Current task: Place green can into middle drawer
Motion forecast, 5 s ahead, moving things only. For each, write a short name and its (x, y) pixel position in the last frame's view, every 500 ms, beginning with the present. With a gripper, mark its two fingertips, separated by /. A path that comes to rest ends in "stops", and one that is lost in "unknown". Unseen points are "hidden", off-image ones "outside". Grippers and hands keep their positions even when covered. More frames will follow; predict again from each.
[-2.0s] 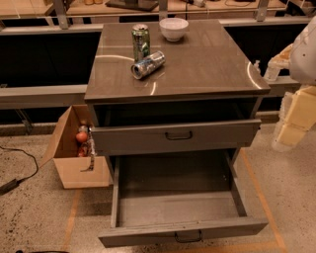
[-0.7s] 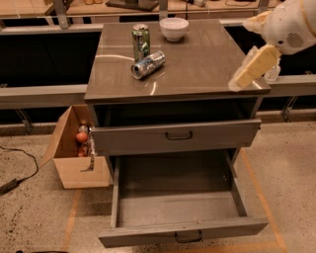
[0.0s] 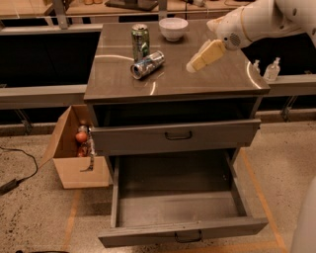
green can: (141, 43) (141, 43) (141, 43) (141, 43) (141, 43) (141, 43) (141, 43) (141, 43) (141, 43) (144, 40) (151, 28)
robot gripper: (190, 69)/(208, 24) (188, 69)/(207, 24) (182, 68)/(203, 26) (177, 66)/(198, 27) (170, 59)/(192, 26) (154, 52)/(178, 22) (142, 44)/(162, 22) (132, 42)/(152, 23) (127, 40)/(141, 25) (129, 33)/(138, 22) (138, 18)/(150, 7)

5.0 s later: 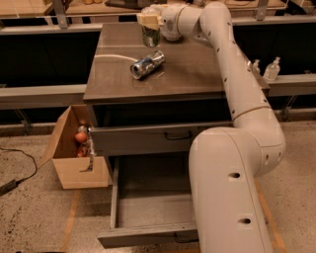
green can: (151, 28) (166, 25) (173, 33) (177, 38) (181, 34) (188, 31) (201, 34) (190, 73) (183, 92) (178, 103) (171, 121)
robot gripper: (138, 18)/(150, 7) (156, 13)/(163, 4) (164, 22)/(170, 11) (169, 27)/(175, 15) (173, 22)/(180, 10) (179, 20)/(188, 7) (192, 21)/(201, 5) (178, 63)/(189, 46) (170, 82)/(180, 65) (166, 93)/(175, 76) (159, 114)/(171, 96)

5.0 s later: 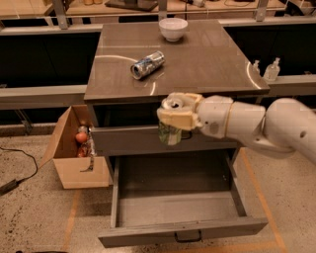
green can: (171, 121) (154, 148) (150, 165) (156, 168) (161, 172) (166, 177) (173, 182) (173, 183) (174, 184) (175, 185) (175, 188)
robot gripper: (159, 114)/(171, 96) (142, 143)/(155, 125) (136, 162)/(151, 144) (142, 164)/(158, 149) (147, 168)/(163, 153) (153, 173)/(168, 159) (162, 180)/(176, 166) (162, 181)/(176, 168) (163, 182)/(176, 169) (163, 183)/(177, 171) (163, 186)/(178, 174)

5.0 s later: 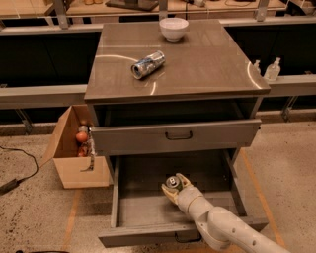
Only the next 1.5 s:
green can: (175, 188) (186, 198) (202, 203) (213, 206)
robot gripper: (163, 186)/(178, 174) (162, 202)/(197, 181) (169, 219)/(220, 195) (177, 229)/(237, 207)

